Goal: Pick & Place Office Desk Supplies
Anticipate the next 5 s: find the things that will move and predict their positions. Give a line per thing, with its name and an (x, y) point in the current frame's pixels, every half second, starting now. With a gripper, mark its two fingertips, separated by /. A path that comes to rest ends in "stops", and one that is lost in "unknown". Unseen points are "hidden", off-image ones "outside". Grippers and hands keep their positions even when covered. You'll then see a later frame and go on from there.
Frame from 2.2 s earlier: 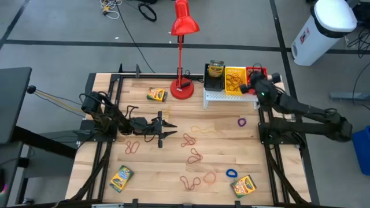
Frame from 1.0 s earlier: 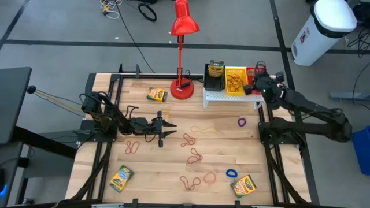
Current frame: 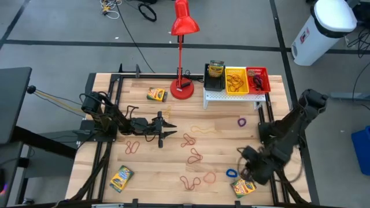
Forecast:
yellow crayon box: (243, 186) (243, 186) (242, 186) (240, 184) (239, 184) (237, 183) (235, 179) (232, 163) (228, 147) (224, 133) (220, 122)
blue hair tie: (232, 173) (232, 173) (231, 173) (230, 172) (230, 172) (228, 171) (226, 169) (222, 162) (217, 155) (214, 151) (214, 151)
robot's right gripper: (245, 166)/(246, 165) (249, 179)/(253, 174) (246, 182)/(250, 178) (243, 175)/(244, 175) (244, 179)/(246, 177) (243, 180)/(245, 176) (241, 173)/(241, 172) (241, 155)/(241, 155) (234, 139)/(234, 139) (224, 128)/(224, 128) (210, 129)/(210, 129)

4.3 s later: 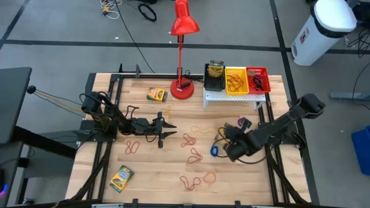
yellow crayon box: (226, 138) (222, 126) (218, 115) (214, 103) (214, 88) (215, 72) stops
robot's right gripper: (229, 130)/(229, 130) (213, 130)/(213, 130) (209, 119)/(209, 119) (215, 85)/(215, 85) (227, 66)/(227, 66) (223, 69)/(223, 69) (206, 67)/(206, 67) (211, 70)/(211, 70) (212, 70)/(212, 70) stops

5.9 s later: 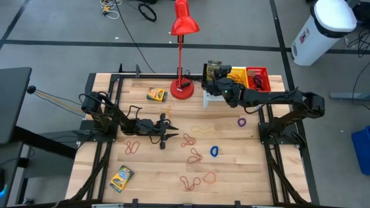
red rubber band: (188, 140) (188, 140) (188, 140) (188, 140) (188, 140) (188, 140) (188, 140) (189, 140) (195, 134) (219, 105) (231, 82)
robot's right gripper: (215, 71)/(215, 69) (213, 73)/(215, 67) (220, 71)/(223, 66) (207, 111)/(207, 110) (205, 129)/(205, 128) (196, 144)/(197, 138) (190, 147)/(192, 138) (190, 141)/(191, 141) (193, 139)/(193, 139) (217, 108)/(217, 108) (235, 74)/(235, 74)

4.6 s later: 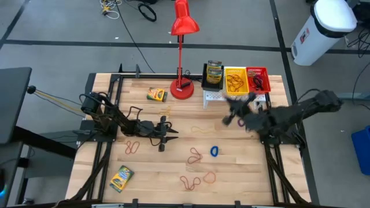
red rubber band: (224, 99) (233, 78) (232, 80) (234, 80) stops
robot's left gripper: (178, 133)/(178, 137) (178, 133)/(178, 137) (178, 133)/(178, 137) (178, 133)/(178, 137) (178, 133)/(178, 137) (178, 133)/(178, 137) (178, 133)/(178, 137) (178, 133)/(178, 137) (172, 137)/(172, 138) (155, 131)/(157, 134) (162, 117)/(165, 123)
robot's right gripper: (224, 97)/(224, 97) (235, 74)/(235, 74) (237, 79)/(239, 78) (238, 78)/(244, 74) (240, 76)/(241, 75) (235, 81)/(244, 79) (235, 81)/(246, 78) (238, 83)/(242, 80) (216, 118)/(216, 117) (212, 134)/(212, 134) (209, 140)/(209, 139)

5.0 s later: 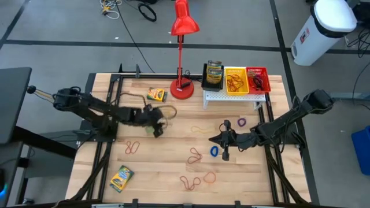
yellow rubber band: (166, 113) (166, 113) (167, 113) (174, 124) (180, 133) (182, 137) (189, 128) (226, 97) (229, 91) (232, 86) (235, 80)
robot's left gripper: (162, 117)/(165, 123) (165, 114)/(166, 120) (167, 117)/(167, 117) (175, 123)/(175, 124) (181, 135)/(181, 135) (181, 137)/(181, 138) (179, 127)/(178, 135) (170, 124)/(170, 132) (170, 123)/(169, 131) (171, 123)/(170, 129) (173, 129)/(173, 129)
robot's right gripper: (209, 140)/(209, 139) (209, 140)/(209, 139) (208, 140)/(209, 139) (204, 138)/(205, 135) (188, 143)/(190, 132) (180, 138)/(180, 132) (185, 132)/(185, 132) (223, 94)/(223, 93) (232, 76)/(232, 76) (234, 77)/(239, 74) (237, 83)/(240, 81)

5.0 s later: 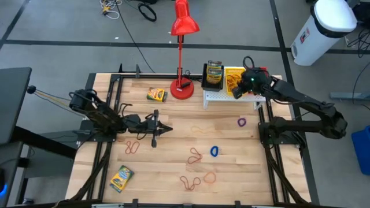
red rubber band: (195, 156) (195, 156) (195, 156) (195, 156) (195, 156) (194, 155) (198, 148) (214, 123) (239, 81) (236, 80) (234, 80)
robot's right gripper: (237, 83)/(240, 81) (239, 79)/(247, 75) (227, 107)/(228, 106) (211, 150)/(211, 148) (199, 161)/(201, 152) (197, 161)/(198, 154) (197, 157)/(197, 157) (214, 124)/(214, 124) (235, 85)/(235, 85) (240, 78)/(240, 78) (238, 78)/(245, 74)

